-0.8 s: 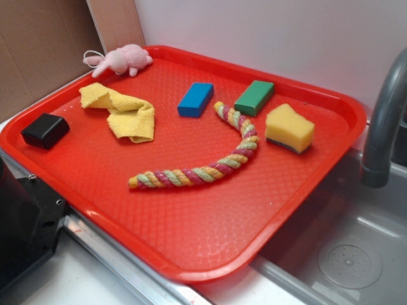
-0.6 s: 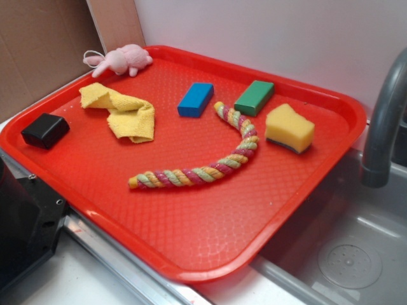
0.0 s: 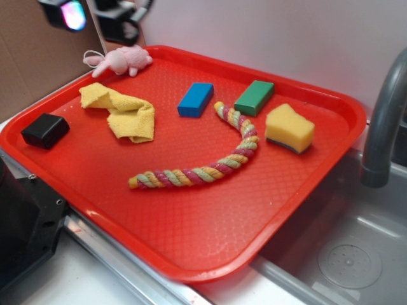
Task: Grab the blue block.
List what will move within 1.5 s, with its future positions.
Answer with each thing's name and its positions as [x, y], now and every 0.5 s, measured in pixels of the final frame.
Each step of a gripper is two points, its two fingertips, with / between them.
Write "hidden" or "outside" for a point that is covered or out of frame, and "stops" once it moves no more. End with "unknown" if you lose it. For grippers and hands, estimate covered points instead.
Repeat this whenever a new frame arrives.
blue block: [195, 100] [195, 100] [205, 95] [207, 94]
black robot gripper: [74, 29]/[112, 41] [136, 65]/[170, 69] [180, 88]/[213, 91] [194, 97]/[219, 100]

